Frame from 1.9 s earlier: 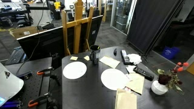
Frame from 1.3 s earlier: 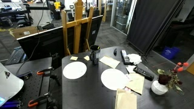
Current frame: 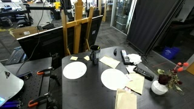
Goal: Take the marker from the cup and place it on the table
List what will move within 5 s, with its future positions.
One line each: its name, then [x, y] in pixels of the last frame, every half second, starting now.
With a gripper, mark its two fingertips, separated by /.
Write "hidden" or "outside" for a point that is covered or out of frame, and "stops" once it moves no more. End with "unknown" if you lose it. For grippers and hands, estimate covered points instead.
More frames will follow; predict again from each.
gripper: [71, 17]/[67, 15] [81, 27]/[78, 23] [86, 35]/[84, 31] [89, 40]/[86, 35] [89, 40]/[87, 35] [89, 41]/[87, 36] [89, 42]/[87, 38] [90, 43]/[88, 40] [93, 46]/[91, 43] [96, 47]/[95, 44] [97, 47]/[95, 45]

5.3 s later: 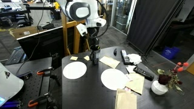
yellow highlighter marker: [96, 54] [96, 54] [96, 54] [96, 54] [96, 54] [96, 54] [96, 54] [96, 54] [96, 54] [96, 53] [96, 47]
gripper: [97, 48]/[95, 46] [96, 49]/[95, 47] [96, 51]/[95, 49] [96, 51]/[94, 50] [96, 51]/[95, 50] [97, 52]/[96, 50] [98, 52]/[96, 50] [98, 51]/[97, 50] [98, 51]/[97, 50] [98, 49]/[97, 48] [98, 43]/[97, 42]

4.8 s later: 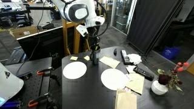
yellow highlighter marker: [96, 51] [96, 43] [95, 32] [91, 31] [87, 37] [83, 43] [86, 51] [92, 60] [97, 68] [100, 79] [96, 89]
gripper: [98, 46]/[97, 45] [98, 38]/[97, 37] [97, 27]/[96, 27] [93, 18]/[92, 17] [90, 22]/[89, 22] [85, 37]/[85, 36] [85, 45]/[86, 44] [92, 53]/[92, 51] [101, 64]/[101, 62] [104, 77]/[105, 74] [101, 87]/[101, 84]

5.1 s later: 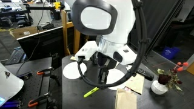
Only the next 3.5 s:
yellow highlighter marker: [95, 90] [91, 93] [89, 94] [88, 100] stops
gripper: [100, 88]/[100, 85] [97, 91]/[97, 89] [94, 93]/[94, 91] [93, 95]/[93, 88] [103, 89]/[102, 76] [113, 72]/[109, 61] [116, 54]/[111, 45] [105, 40]/[101, 34]

